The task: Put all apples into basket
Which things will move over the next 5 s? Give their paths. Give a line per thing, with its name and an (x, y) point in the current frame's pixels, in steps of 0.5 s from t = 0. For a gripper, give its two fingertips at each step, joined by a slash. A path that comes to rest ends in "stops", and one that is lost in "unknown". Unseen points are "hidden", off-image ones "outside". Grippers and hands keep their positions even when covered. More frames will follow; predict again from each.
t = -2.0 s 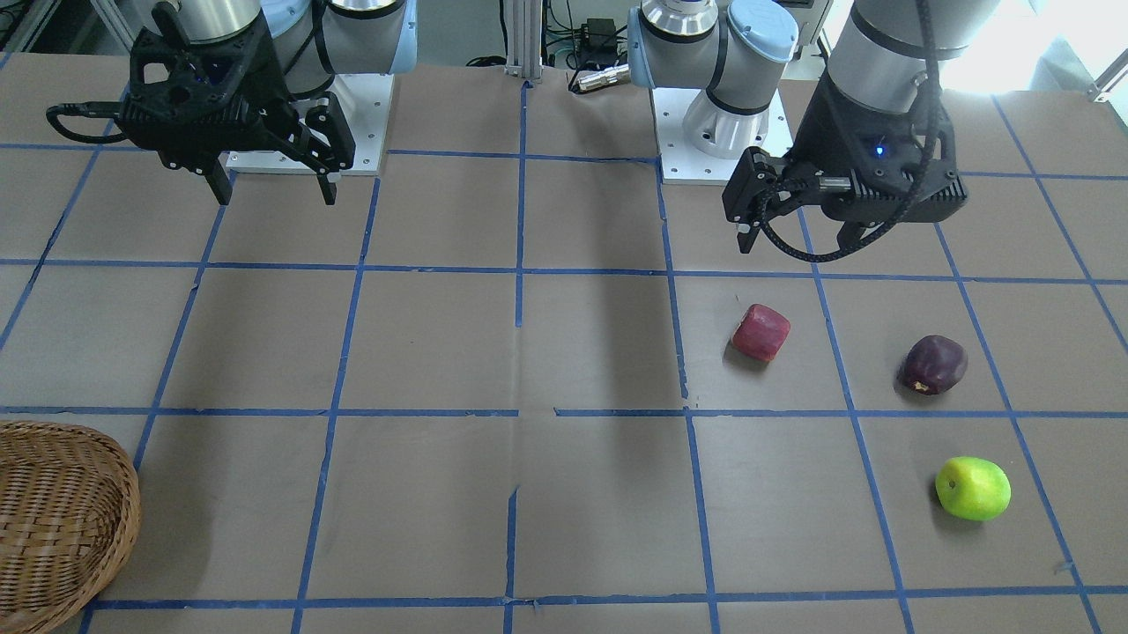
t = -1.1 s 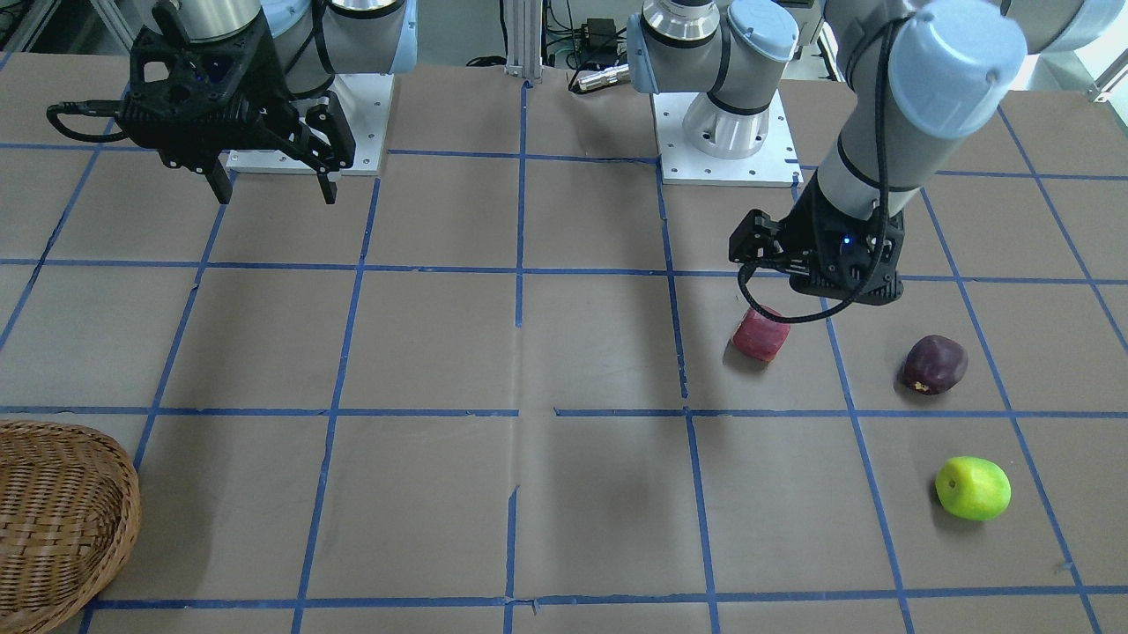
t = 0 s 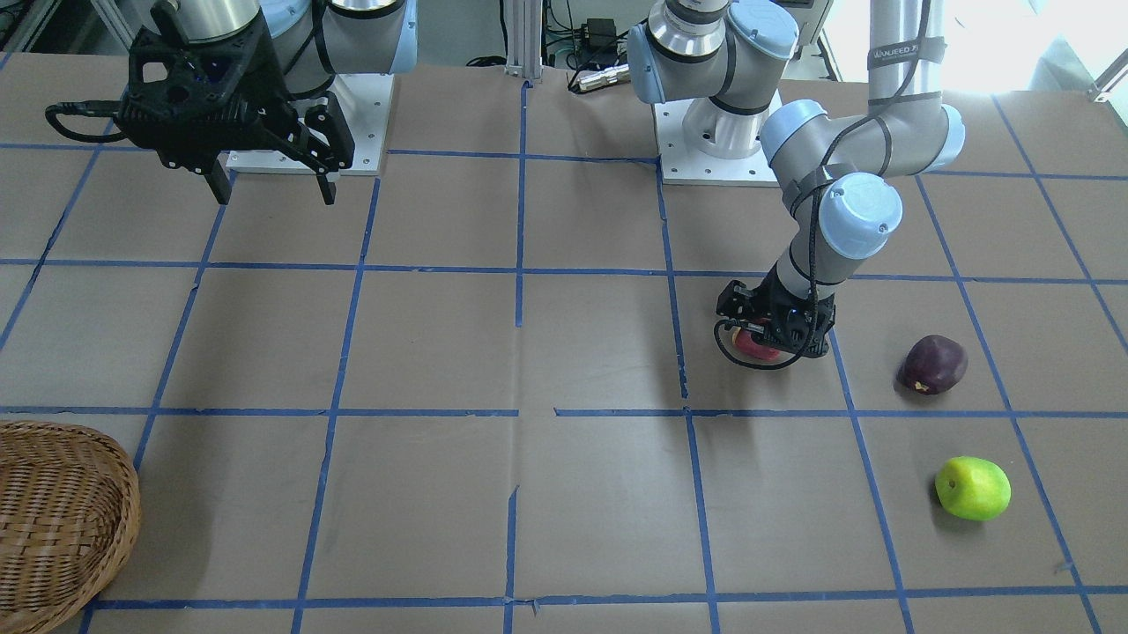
red apple: (760, 338) (655, 337) (550, 335) (498, 335) (466, 335) (458, 335) (458, 335) (461, 335) (465, 336) (417, 343) (314, 356)
robot's left gripper: (784, 340)/(728, 326) (767, 353)/(724, 344) (603, 347)/(559, 346) (478, 326)/(436, 329) (518, 347)/(459, 355) (685, 385)/(616, 391) (949, 377)/(872, 372) (1022, 363)/(955, 343) (982, 378)/(926, 350) (948, 380)/(900, 353) (964, 367)/(917, 348)
robot's right gripper: (330, 204)/(234, 204) (329, 204)/(234, 204) (329, 204)/(234, 205) (330, 204)/(234, 204) (330, 206)/(234, 206) (365, 245)/(277, 245) (446, 307)/(371, 314) (479, 313)/(417, 335) (497, 322)/(442, 344) (483, 336)/(443, 353) (372, 354)/(319, 363)

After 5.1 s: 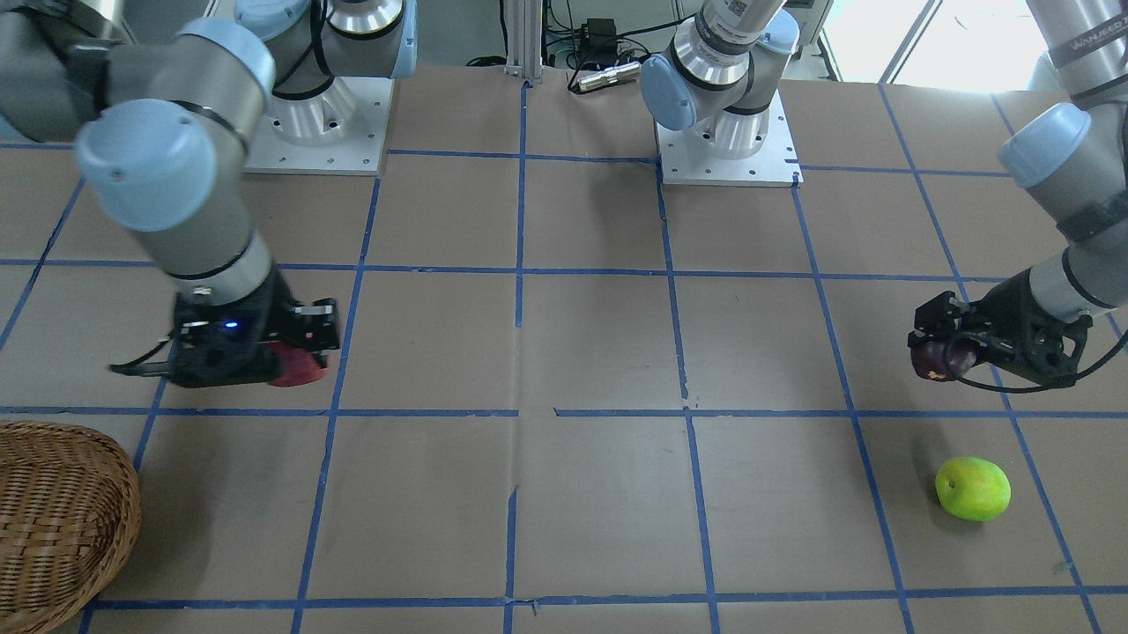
dark purple apple: (943, 354) (727, 363) (566, 371) (535, 374) (505, 378) (479, 380) (479, 380) (479, 380) (479, 380) (432, 396) (371, 417)
green apple: (973, 488) (973, 488) (973, 488) (973, 488) (973, 488) (973, 488) (973, 488) (973, 488) (973, 488) (972, 473) (970, 453)
robot's left gripper: (953, 364)/(905, 345) (778, 358)/(726, 343) (557, 377)/(504, 371) (508, 382)/(451, 379) (539, 401)/(468, 392) (710, 433)/(630, 423) (971, 456)/(896, 442) (1056, 491)/(980, 469) (1025, 493)/(957, 473) (1001, 484)/(944, 468) (1005, 454)/(954, 441)
robot's right gripper: (324, 364)/(267, 370) (64, 428)/outside outside outside outside (28, 407)/outside (241, 382)/(159, 387) (436, 382)/(366, 371) (502, 381)/(441, 372) (505, 392)/(448, 388) (433, 416)/(377, 412)

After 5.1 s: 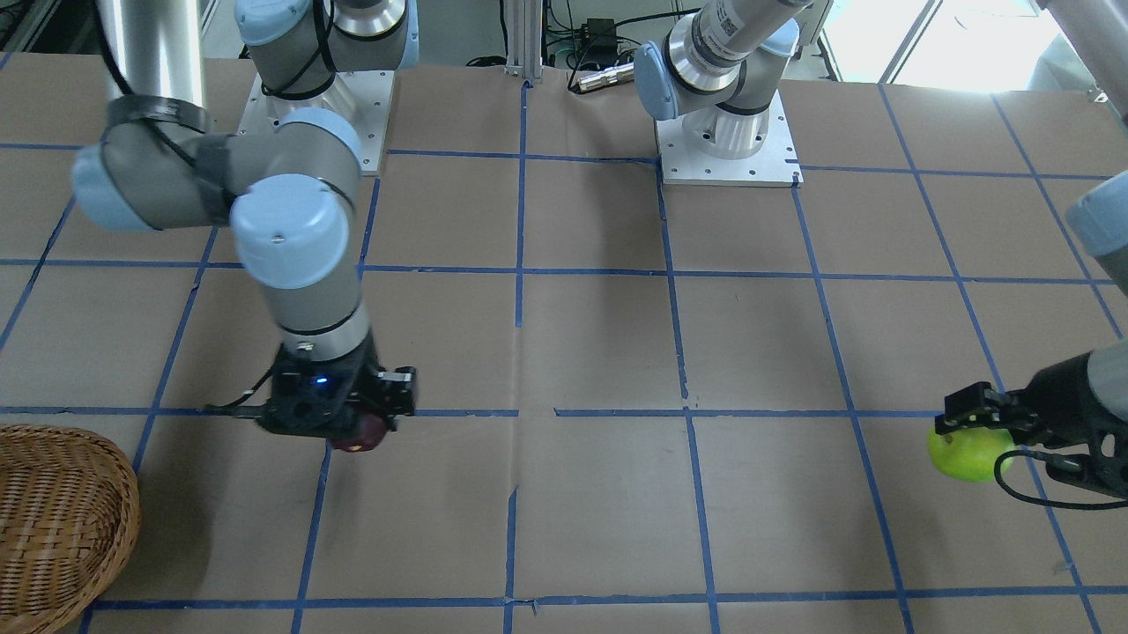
dark purple apple: (358, 421) hidden hidden hidden (11, 505) stops
green apple: (969, 449) (714, 404) (512, 368) (451, 359) (448, 361) (448, 361) (448, 361) (442, 365) (434, 371) (425, 376) (253, 447)
robot's left gripper: (985, 442)/(934, 429) (751, 393)/(696, 384) (526, 348)/(474, 349) (475, 350)/(426, 351) (509, 368)/(444, 366) (693, 344)/(607, 343) (857, 311)/(765, 306) (853, 299)/(766, 297) (835, 294)/(746, 291) (813, 276)/(723, 270) (829, 245)/(738, 241)
robot's right gripper: (394, 425)/(335, 422) (143, 465)/(66, 472) outside outside (15, 455)/outside (193, 402)/(109, 415) (397, 380)/(322, 387) (478, 368)/(413, 374) (468, 368)/(406, 373) (455, 382)/(404, 385) (322, 449)/(252, 452)

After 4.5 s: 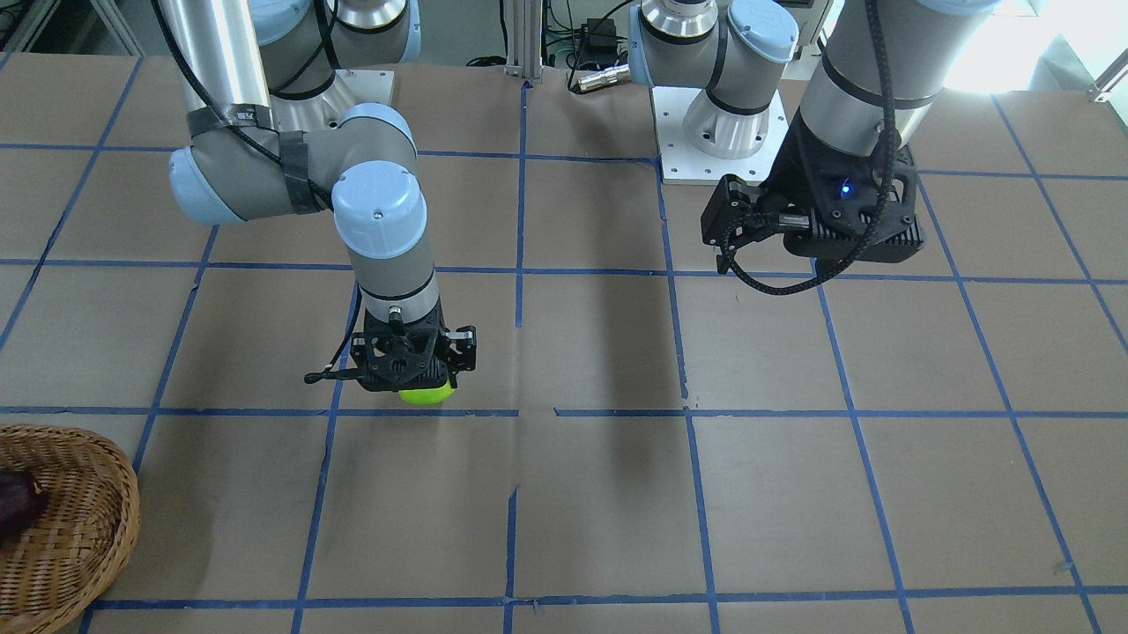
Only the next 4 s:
green apple: (425, 377) (238, 453) (138, 499) (51, 540) (13, 561) (7, 570) (2, 578) stops
robot's left gripper: (813, 274)/(723, 269) (832, 243)/(741, 239) (851, 238)/(759, 234) (843, 249)/(751, 244) (835, 251)/(744, 245) stops
robot's right gripper: (452, 385)/(400, 388) (305, 455)/(232, 458) (86, 503)/(0, 521) (44, 540)/outside (47, 463)/outside (104, 311)/(6, 321) (283, 228)/(191, 222) (370, 203)/(278, 200) (357, 208)/(263, 203)

